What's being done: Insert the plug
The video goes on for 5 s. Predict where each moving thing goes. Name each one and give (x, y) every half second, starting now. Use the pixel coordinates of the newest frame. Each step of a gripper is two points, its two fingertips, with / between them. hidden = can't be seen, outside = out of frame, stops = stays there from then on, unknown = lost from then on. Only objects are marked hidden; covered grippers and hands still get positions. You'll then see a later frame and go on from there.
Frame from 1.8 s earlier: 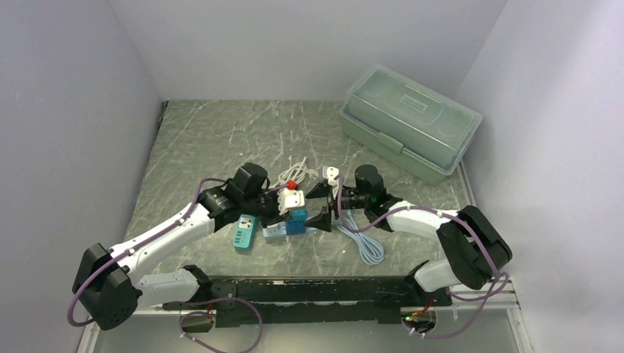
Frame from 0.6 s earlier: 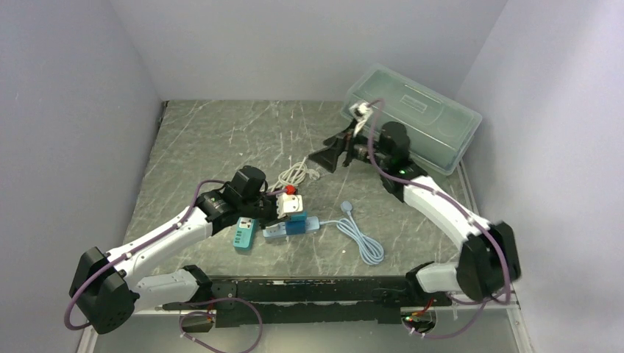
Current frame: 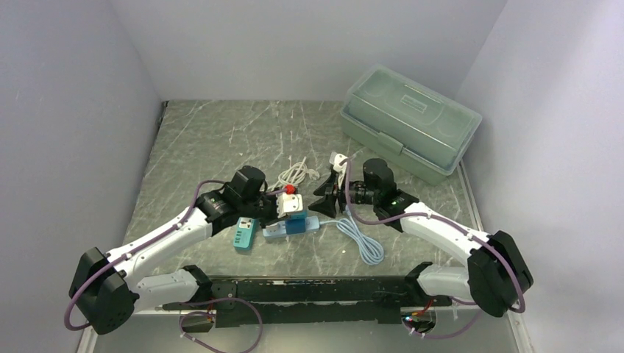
robot's right gripper: (309, 207)/(313, 193) (300, 222)/(302, 204) (295, 219)/(295, 207) (293, 219)/(292, 214) stops

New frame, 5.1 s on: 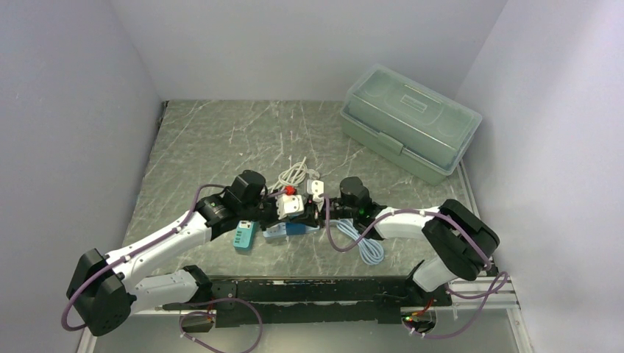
robot's left gripper: (290, 216)/(290, 220) (291, 212)/(294, 241) (292, 209)/(296, 228) (294, 211)/(296, 228) (295, 212)/(296, 228) (295, 213)/(295, 228) (279, 207)/(284, 236) (279, 209)/(282, 226) (287, 216)/(287, 217) stops
robot's right gripper: (290, 222)/(290, 217) (290, 220)/(290, 215) (291, 221)/(291, 217) (290, 220)/(290, 215) (289, 220)/(289, 215) (288, 222)/(288, 217) (287, 221)/(288, 216) (289, 220)/(290, 216) (295, 224)/(296, 213) (298, 222)/(299, 211) (297, 216)/(298, 203)

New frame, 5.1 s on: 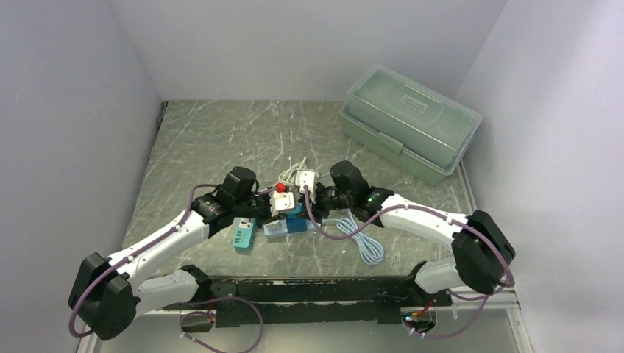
robot's left gripper: (287, 212)/(287, 215) (287, 210)/(288, 217) (276, 196)/(283, 224) (271, 209)/(275, 227) (276, 218)/(277, 225) (276, 218)/(277, 226) (276, 219)/(276, 227) (275, 219)/(275, 226) (273, 218)/(273, 226) (272, 218)/(272, 226) (271, 205)/(273, 234)
robot's right gripper: (297, 215)/(298, 201) (293, 216)/(294, 210) (292, 214)/(292, 210) (296, 213)/(296, 209) (297, 212)/(297, 208) (296, 211)/(296, 207) (296, 213)/(296, 209) (293, 215)/(293, 212) (296, 220)/(298, 205) (306, 218)/(314, 195) (307, 202)/(316, 177)

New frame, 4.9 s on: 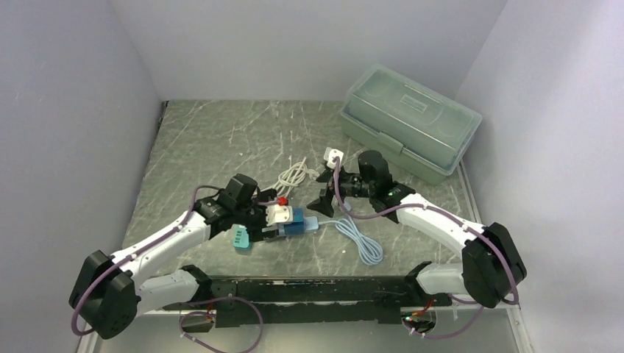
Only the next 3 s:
robot's left gripper: (271, 207)/(272, 233) (258, 187)/(267, 218) (238, 192)/(255, 219) (234, 199)/(251, 222) (215, 178)/(237, 192) (207, 178)/(231, 184) (210, 179)/(234, 184)
robot's right gripper: (307, 205)/(316, 180) (286, 198)/(295, 170) (272, 200)/(283, 171) (282, 212)/(290, 188) (311, 177)/(334, 158) (376, 176)/(403, 175) (398, 167)/(425, 172)

